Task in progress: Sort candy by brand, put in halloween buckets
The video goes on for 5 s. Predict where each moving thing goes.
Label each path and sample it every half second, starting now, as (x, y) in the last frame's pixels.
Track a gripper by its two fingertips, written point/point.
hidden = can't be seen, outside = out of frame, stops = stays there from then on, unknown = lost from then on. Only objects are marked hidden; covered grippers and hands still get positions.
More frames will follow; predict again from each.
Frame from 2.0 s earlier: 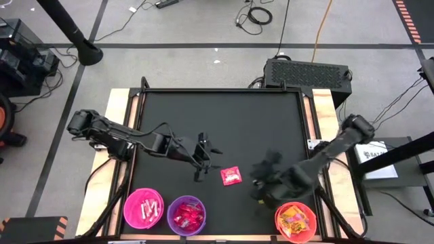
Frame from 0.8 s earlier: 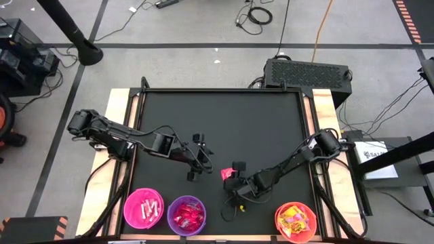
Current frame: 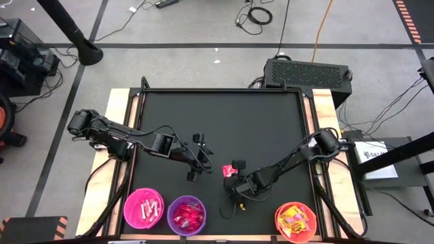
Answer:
pink candy packet: (231, 172) (232, 173) (231, 173) (230, 173) (229, 173) (231, 174) (235, 165) (243, 126) (245, 131) (243, 134) (241, 136)
left gripper: (214, 154)/(212, 167) (217, 159)/(214, 172) (216, 162)/(214, 175) (214, 163)/(211, 176) (211, 164)/(209, 177) (211, 164)/(208, 177) (212, 156)/(210, 169) (212, 133)/(217, 146) (216, 134)/(221, 147) (225, 133)/(230, 146) (231, 133)/(236, 145)
right gripper: (232, 173)/(228, 182) (233, 171)/(229, 181) (234, 170)/(231, 180) (234, 169)/(232, 179) (235, 168)/(234, 178) (235, 171)/(235, 175) (238, 161)/(238, 163) (253, 127)/(252, 129) (254, 131)/(253, 134) (252, 134)/(250, 136) (250, 135)/(249, 137)

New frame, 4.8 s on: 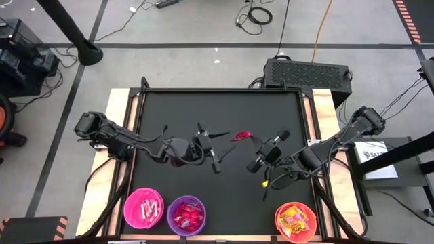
pink candy packet: (241, 136) (241, 136) (240, 137) (239, 137) (239, 137) (239, 136) (238, 136) (239, 136) (234, 131) (230, 126) (226, 121)
left gripper: (230, 132)/(236, 146) (231, 133)/(236, 144) (233, 134)/(236, 142) (234, 135)/(237, 141) (233, 134)/(236, 141) (233, 134)/(236, 141) (233, 136)/(235, 139) (234, 137)/(235, 139) (229, 132)/(230, 134) (224, 127)/(225, 129) (218, 123)/(220, 125)
right gripper: (250, 135)/(249, 137) (249, 135)/(248, 137) (249, 135)/(247, 137) (248, 136)/(247, 138) (248, 136)/(247, 138) (248, 136)/(247, 138) (248, 136)/(247, 138) (250, 135)/(247, 139) (257, 134)/(252, 141) (264, 134)/(256, 143) (271, 134)/(261, 145)

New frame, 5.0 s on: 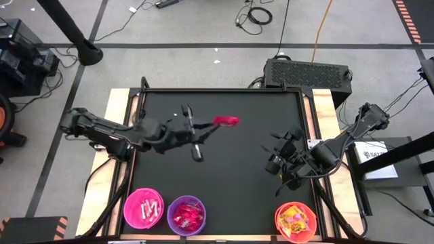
pink candy packet: (226, 121) (215, 129) (210, 143) (205, 170) (193, 200) (189, 213) stops
left gripper: (218, 123)/(220, 125) (207, 128)/(207, 131) (201, 140)/(201, 144) (199, 167)/(198, 170) (190, 197)/(189, 200) (187, 208)/(182, 215) (193, 190)/(186, 201) (202, 157)/(200, 162) (205, 138)/(205, 139) (196, 138)/(196, 139) (187, 138)/(187, 139)
right gripper: (271, 134)/(261, 145) (269, 135)/(261, 146) (269, 136)/(261, 147) (269, 136)/(261, 147) (269, 136)/(261, 147) (268, 137)/(261, 149) (262, 141)/(256, 151) (250, 146)/(247, 151) (244, 150)/(244, 151) (248, 149)/(248, 150) (253, 148)/(253, 149)

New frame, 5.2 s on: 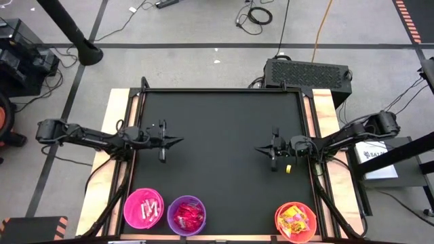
left gripper: (184, 138)/(184, 139) (179, 137)/(179, 138) (174, 136)/(174, 138) (172, 137)/(172, 138) (170, 138)/(170, 139) (171, 138)/(171, 140) (171, 139)/(171, 140) (171, 139)/(171, 140) (171, 139)/(171, 140) (171, 141)/(171, 142) (170, 143)/(170, 144)
right gripper: (254, 148)/(254, 149) (257, 147)/(257, 148) (260, 146)/(260, 148) (266, 147)/(266, 148) (271, 148)/(271, 149) stops

